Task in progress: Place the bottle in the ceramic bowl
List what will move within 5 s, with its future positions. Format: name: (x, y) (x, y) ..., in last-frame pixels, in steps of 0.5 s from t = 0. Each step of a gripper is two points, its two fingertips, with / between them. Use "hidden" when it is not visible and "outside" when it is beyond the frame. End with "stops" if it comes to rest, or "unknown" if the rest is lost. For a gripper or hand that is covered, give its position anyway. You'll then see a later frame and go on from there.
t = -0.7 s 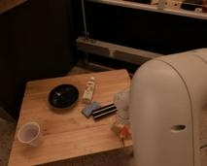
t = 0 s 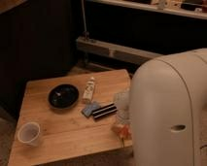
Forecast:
robot's right gripper: (112, 125)/(133, 132) (112, 125)/(133, 132) (112, 125)/(133, 132) (112, 125)/(133, 132) (112, 125)/(133, 132) (110, 116)/(131, 122) (97, 94)/(118, 98) (81, 86)/(101, 89) (72, 86)/(91, 86) (76, 86)/(94, 87) (77, 87)/(95, 88)

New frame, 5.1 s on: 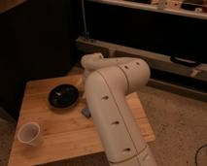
small white bottle: (89, 91) hidden hidden (89, 89) (89, 89) (88, 89) (86, 89) (81, 88) (75, 88) (75, 88) (77, 88)
black ceramic bowl: (63, 97) (69, 88) (71, 86) (71, 88) (70, 90) (69, 91) stops
robot's right gripper: (77, 87)/(95, 89) (82, 90)/(92, 91) (88, 90)/(89, 90) (88, 88)/(90, 89) (88, 87)/(89, 87) (86, 87)/(87, 87) (86, 88)/(87, 88) (81, 85)/(82, 85) (73, 86)/(76, 86) (66, 86)/(81, 86) (65, 86)/(85, 86)

